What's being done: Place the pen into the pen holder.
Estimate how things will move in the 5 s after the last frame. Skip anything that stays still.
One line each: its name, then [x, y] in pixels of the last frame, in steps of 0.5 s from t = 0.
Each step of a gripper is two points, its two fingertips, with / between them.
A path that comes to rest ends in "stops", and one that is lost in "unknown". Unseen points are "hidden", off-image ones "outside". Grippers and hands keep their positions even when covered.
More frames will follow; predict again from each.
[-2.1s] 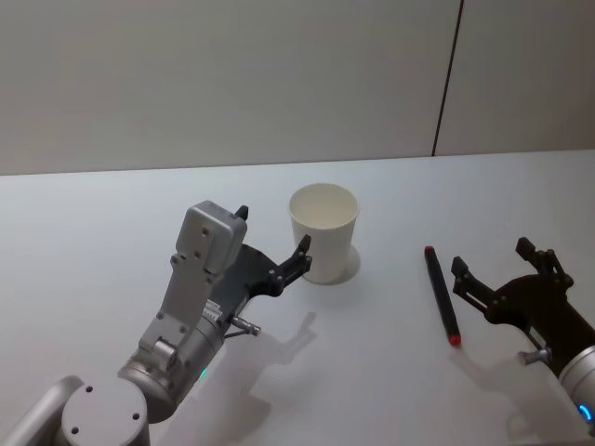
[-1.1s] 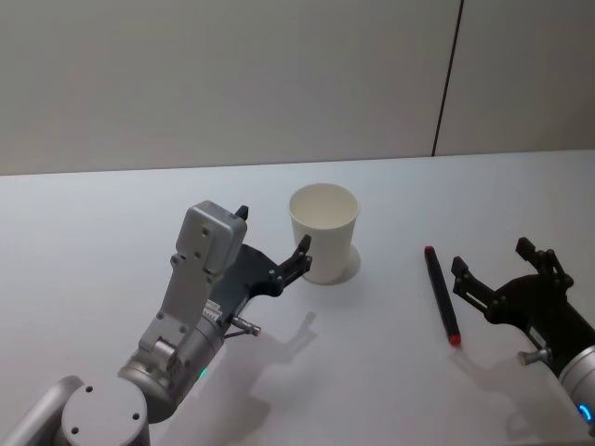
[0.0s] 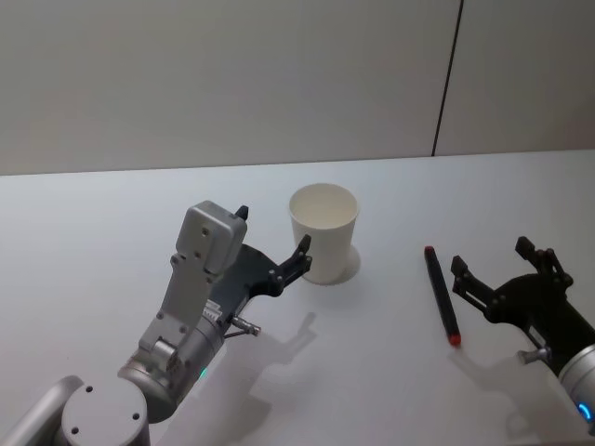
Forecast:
black marker with red ends: [442, 295] [442, 295] [442, 295] [442, 295] [442, 295] [442, 295] [441, 296] [438, 296] [435, 296] [431, 282] [422, 248]
robot's right gripper: [456, 265]/[518, 245] [452, 259]/[513, 240] [456, 252]/[519, 240] [450, 251]/[512, 247] [432, 249]/[491, 250] [412, 260]/[469, 261] [404, 272]/[455, 273] [416, 276]/[441, 277] [424, 279]/[435, 279] [421, 262]/[432, 261] [411, 230]/[422, 228]

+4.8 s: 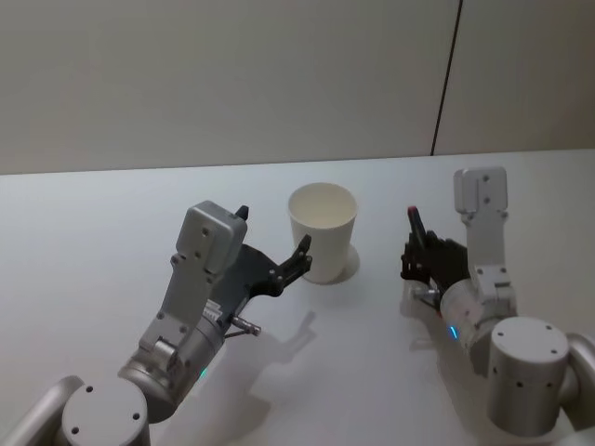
black marker with red ends: [426, 261] [414, 223] [388, 192] [371, 170] [355, 155] [337, 142] [320, 132] [318, 169] [318, 211] [323, 213] [324, 214]
robot's right gripper: [415, 241]/[426, 239] [400, 208]/[411, 204] [372, 181]/[383, 174] [354, 160]/[364, 152] [339, 145]/[349, 137] [318, 130]/[328, 121] [303, 122]/[313, 114] [294, 129]/[303, 121] [282, 138]/[306, 117] [272, 145]/[317, 106] [293, 139]/[346, 102]

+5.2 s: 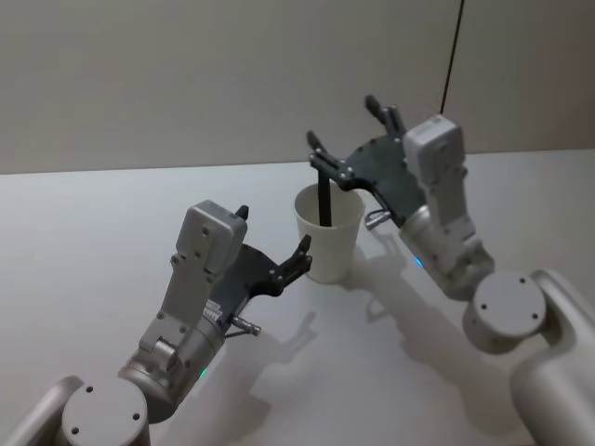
robot's left gripper: [244, 214]/[303, 244] [244, 214]/[303, 244] [244, 214]/[303, 244] [244, 214]/[304, 244] [233, 215]/[292, 244] [203, 222]/[262, 248] [175, 246]/[233, 269] [159, 259]/[215, 278] [156, 266]/[211, 283] [152, 276]/[205, 294] [149, 289]/[200, 311]
robot's right gripper: [312, 138]/[368, 104] [383, 152]/[448, 127] [439, 184]/[510, 168] [457, 199]/[530, 186] [463, 203]/[537, 191] stops

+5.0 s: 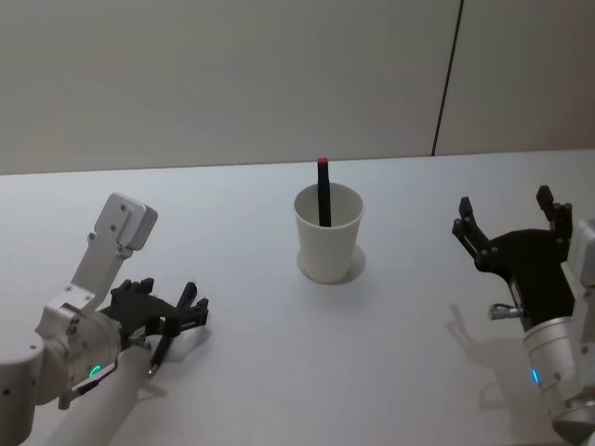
black ballpoint pen: [172, 328] [172, 328] [170, 327] [166, 326] [164, 327] [170, 317] [180, 270] [194, 220] [225, 205] [256, 190] [283, 205]
robot's left gripper: [149, 289]/[200, 311] [150, 301]/[201, 324] [154, 309]/[190, 324] [160, 317]/[171, 321] [160, 322]/[168, 326] [167, 318]/[175, 321] [175, 264]/[183, 266] [188, 204]/[196, 206] [216, 167]/[224, 170] [257, 173]/[264, 179] [289, 204]/[295, 213]

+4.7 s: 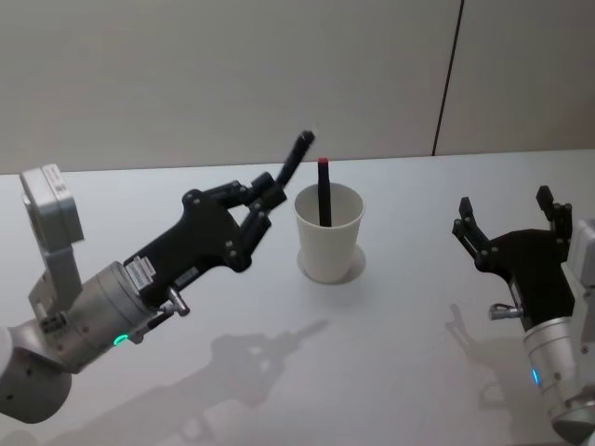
black ballpoint pen: [271, 195] [290, 211] [305, 224] stops
robot's left gripper: [271, 185]/[278, 192] [295, 212]/[301, 221] [302, 222]/[308, 231] stops
robot's right gripper: [465, 205]/[539, 193] [465, 205]/[539, 193] [445, 207]/[517, 192] [406, 212]/[472, 191] [360, 217]/[420, 191] [319, 219]/[371, 190] [297, 216]/[341, 185] [296, 214]/[338, 184] [305, 209]/[338, 187] [323, 200]/[336, 192] [330, 197]/[339, 192]

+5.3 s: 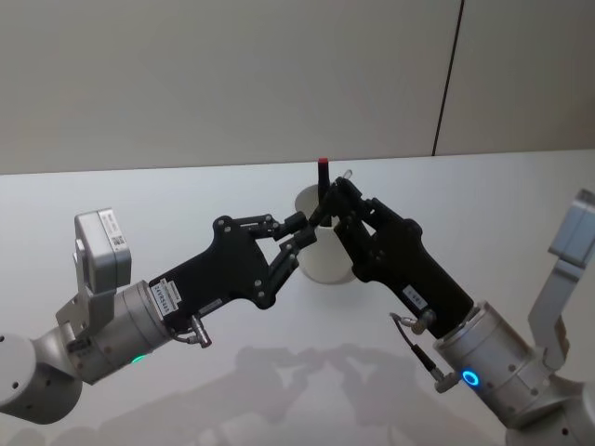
black ballpoint pen: [309, 227] [312, 224] [314, 222] [324, 216] [350, 198] [367, 160] [362, 148] [349, 158] [327, 210] [318, 230] [318, 230]
robot's left gripper: [304, 224]/[310, 234] [300, 211]/[322, 245] [291, 199]/[330, 259] stops
robot's right gripper: [332, 195]/[340, 190] [333, 191]/[342, 187] [334, 190]/[343, 185] [341, 187]/[350, 182] [360, 171]/[372, 165] [368, 137]/[382, 130] [359, 126]/[373, 119] [345, 137]/[358, 130] [325, 149]/[365, 126] [315, 158]/[376, 125] [316, 159]/[377, 125]

